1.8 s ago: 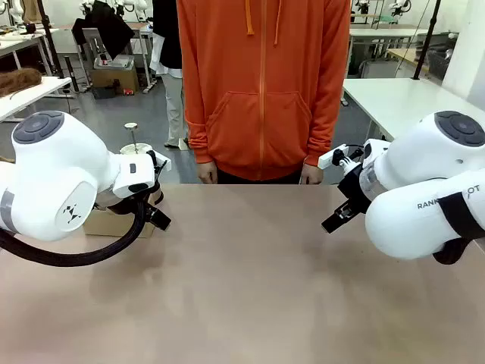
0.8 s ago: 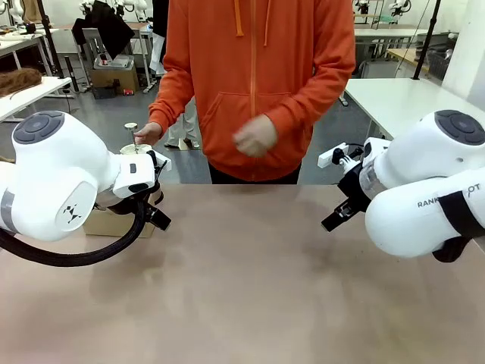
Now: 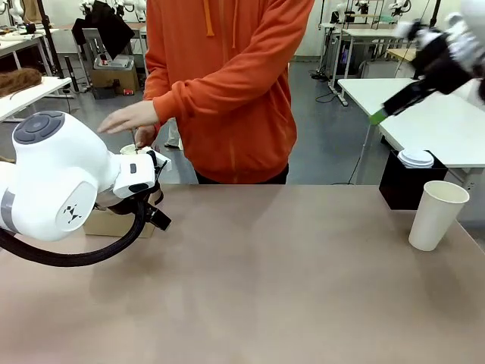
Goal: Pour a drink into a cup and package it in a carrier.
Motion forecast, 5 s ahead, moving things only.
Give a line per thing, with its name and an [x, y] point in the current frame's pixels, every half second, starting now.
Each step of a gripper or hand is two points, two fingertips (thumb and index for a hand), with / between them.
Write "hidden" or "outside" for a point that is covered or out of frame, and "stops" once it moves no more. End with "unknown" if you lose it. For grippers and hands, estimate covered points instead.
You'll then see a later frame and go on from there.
glass French press: [140, 175] [140, 175] [140, 175] [140, 175] [140, 175] [140, 175] [144, 174] [153, 151] [160, 134] [165, 121] [171, 113]
white paper cup: [437, 215] [437, 215] [437, 215] [437, 215] [437, 215] [437, 215] [437, 215] [437, 215] [434, 216] [430, 216] [426, 215]
hand on the left: [137, 138]/[140, 146] [138, 141]/[141, 147] [139, 142]/[142, 149] outside outside outside outside [157, 119]/[149, 130] [162, 108]/[153, 118] [167, 95]/[157, 105] [169, 86]/[160, 97]
hand on the right: [112, 119]/[98, 130] [117, 117]/[99, 137] [119, 120]/[102, 141] [120, 125]/[105, 145] [120, 128]/[106, 148] [120, 133]/[108, 150] [130, 132]/[116, 151] [137, 111]/[125, 123] [144, 92]/[133, 102] [150, 77]/[141, 86] [156, 70]/[147, 77]
robot's right gripper: [396, 113]/[378, 119] [469, 122]/[468, 125] [469, 135]/[476, 141] [476, 134]/[483, 140] outside outside [472, 198]/[481, 218] [447, 212]/[454, 230] [441, 210]/[446, 227] [426, 208]/[432, 225] [409, 204]/[413, 220]

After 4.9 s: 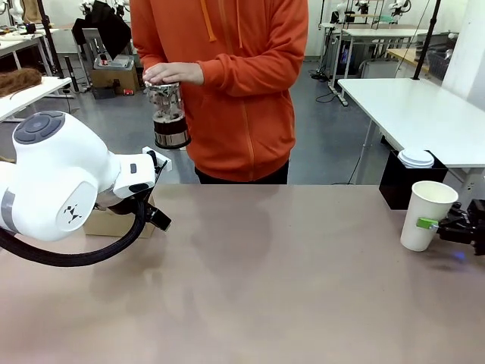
glass French press: [168, 115] [184, 108] [199, 101] [211, 101] [224, 105] [243, 112] [267, 124] [280, 134] [283, 137] [284, 137] [287, 135]
white paper cup: [427, 215] [422, 212] [416, 209] [376, 193] [330, 182] [313, 180] stops
hand on the left: [167, 88]/[157, 98] [178, 80]/[170, 92] [190, 72]/[184, 87] [201, 68]/[195, 82] [214, 72]/[210, 86] [235, 81]/[230, 94] [263, 96]/[256, 105] [284, 106]/[276, 113] [294, 110]/[286, 117] [298, 110]/[293, 117] [304, 107]/[300, 114]
hand on the right: [151, 71]/[142, 79] [175, 65]/[165, 68] [199, 59]/[188, 57] [214, 56]/[207, 58] [227, 56]/[227, 66] [245, 66]/[251, 76] [265, 80]/[282, 87] [281, 93]/[303, 107] [288, 99]/[313, 118] [292, 101]/[316, 121] [297, 102]/[321, 121]
robot's right gripper: [413, 204]/[418, 221] [405, 205]/[409, 218] [403, 203]/[407, 217] [362, 183]/[362, 195] [315, 175]/[311, 183] [304, 172]/[299, 179] stops

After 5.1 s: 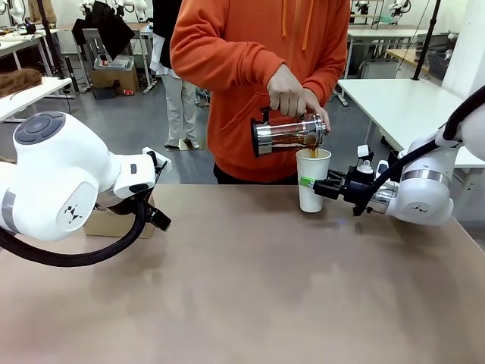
glass French press: [288, 134] [289, 132] [284, 143] [245, 143] [199, 148] [141, 170] [133, 175] stops
hand on the left: [305, 105]/[302, 114] [311, 103]/[306, 113] [289, 114]/[281, 124] [244, 112]/[235, 125] [197, 116]/[188, 130] [156, 136]/[148, 145] [154, 150]/[147, 157] [172, 181]/[166, 185] [196, 181]/[190, 186] [214, 181]/[208, 186] [230, 180]/[224, 184]
hand on the right: [299, 102]/[322, 121] [302, 104]/[325, 122] [284, 102]/[309, 120] [245, 103]/[251, 113] [199, 108]/[189, 113] [143, 124]/[127, 135] [165, 139]/[153, 147] [283, 161]/[290, 168] [323, 156]/[330, 163] [359, 152]/[369, 159] [394, 149]/[408, 155]

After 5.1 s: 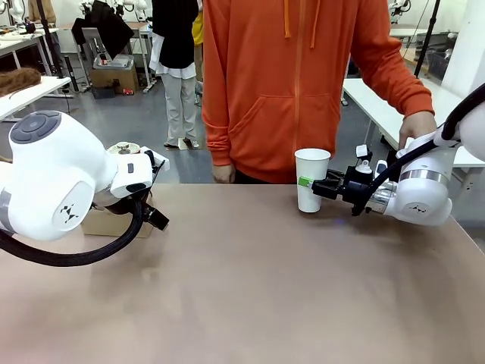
glass French press: [133, 175] [133, 175] [133, 175] [133, 175] [133, 175] [133, 175] [133, 175] [154, 168] [179, 160] [236, 148] [314, 135]
white paper cup: [311, 180] [311, 180] [311, 180] [311, 181] [311, 182] [311, 181] [311, 181] [319, 159] [329, 131] [335, 107] [334, 111]
white plastic lid: hidden [382, 95] [339, 131] [314, 154] [315, 157] [315, 157] [315, 156] [324, 130] [334, 98] [341, 70] [338, 72]
hand on the left: [233, 180]/[227, 184] [264, 166]/[264, 180] [285, 166]/[286, 200] [298, 165]/[299, 211] [299, 164]/[299, 211] [271, 163]/[272, 185] [192, 173]/[186, 181] [181, 158]/[173, 166] [190, 137]/[181, 147] [229, 124]/[222, 134] [304, 117]/[303, 127]
hand on the right: [401, 149]/[415, 154] [369, 85]/[393, 108] [321, 124]/[341, 140] [293, 149]/[309, 161] [296, 154]/[308, 166] [314, 135]/[328, 152] [297, 160]/[303, 167] [294, 167]/[296, 171] [297, 167]/[297, 171] [299, 160]/[298, 165] outside
robot's right gripper: [305, 173]/[299, 180] [305, 173]/[299, 180] [305, 173]/[299, 180] [305, 173]/[299, 180] [305, 173]/[300, 180] [305, 173]/[299, 180] [305, 173]/[299, 180] [305, 173]/[299, 180] [314, 142]/[309, 150] [327, 97]/[321, 104] [323, 105]/[316, 112]

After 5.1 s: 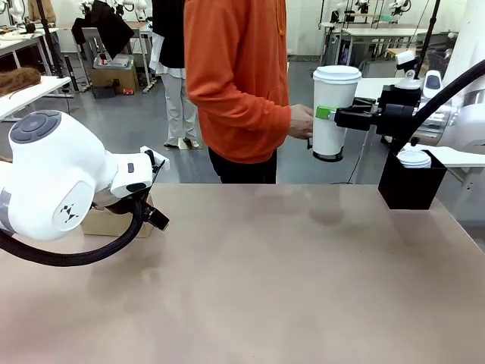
glass French press: [329, 132] [349, 108] [373, 96] [397, 83] [410, 80] [417, 82] stops
cardboard cup carrier: [115, 204] [115, 204] [115, 204] [115, 204] [115, 204] [115, 204] [115, 204] [120, 198] [126, 192] [131, 186] [183, 212]
white lidded paper cup: hidden hidden hidden [90, 196] [90, 196] [90, 196] [90, 196] [95, 191] [100, 185] [105, 179] [159, 204]
hand on the left: [319, 115]/[318, 125] [340, 96]/[339, 105] [365, 83]/[364, 92] [390, 70]/[389, 78] [404, 68]/[402, 77] [408, 71]/[407, 79] [409, 71]/[408, 79] outside outside outside outside
robot's left gripper: [166, 227]/[140, 210] [166, 227]/[140, 210] [164, 217]/[137, 201] [147, 160]/[112, 149] [117, 134]/[80, 130] [113, 159]/[96, 158] [108, 164]/[104, 164] [106, 163]/[105, 163] [107, 163]/[106, 163] [123, 143]/[122, 143] [182, 150]/[181, 150]

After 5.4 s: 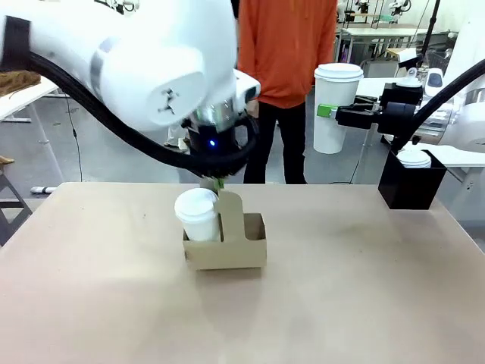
white paper cup: [334, 110] [334, 110] [334, 110] [331, 113] [314, 127] [301, 147] [296, 157] [281, 172] [269, 187] [264, 200] [262, 210]
white plastic lid: [339, 72] [339, 72] [339, 72] [335, 75] [317, 92] [302, 114] [296, 125] [282, 140] [271, 155] [266, 167] [264, 177]
cardboard cup carrier: [225, 233] [229, 240] [232, 244] stops
white lidded paper cup: [202, 224] [208, 233] [211, 238] stops
hand on the left: [256, 115]/[252, 118] outside outside outside outside [196, 154]/[192, 157] [200, 160]/[196, 163] [209, 172]/[204, 175] [210, 180]/[204, 184] [206, 183]/[200, 188] [205, 183]/[199, 188]
hand on the right: outside outside [283, 121]/[285, 125] [289, 132]/[290, 136] [288, 137]/[289, 141] [280, 143]/[282, 147] outside outside outside [303, 162]/[305, 167] [303, 171]/[306, 176]
robot's left gripper: [222, 183]/[221, 183] [236, 204]/[235, 204] [237, 203]/[236, 203] [259, 195]/[226, 195] [255, 174]/[219, 171] [170, 178]/[143, 159] [156, 183]/[130, 160] [141, 178]/[118, 156] [139, 160]/[119, 136] [131, 166]/[114, 144] [132, 166]/[114, 143]
robot's right gripper: [325, 102]/[318, 109] [325, 102]/[319, 109] [325, 102]/[319, 109] [321, 107]/[316, 113] [297, 125]/[302, 130] [279, 150]/[290, 158] [281, 150]/[292, 158] [264, 166]/[276, 178] [249, 180]/[264, 192] [245, 192]/[260, 205] [243, 206]/[259, 220]

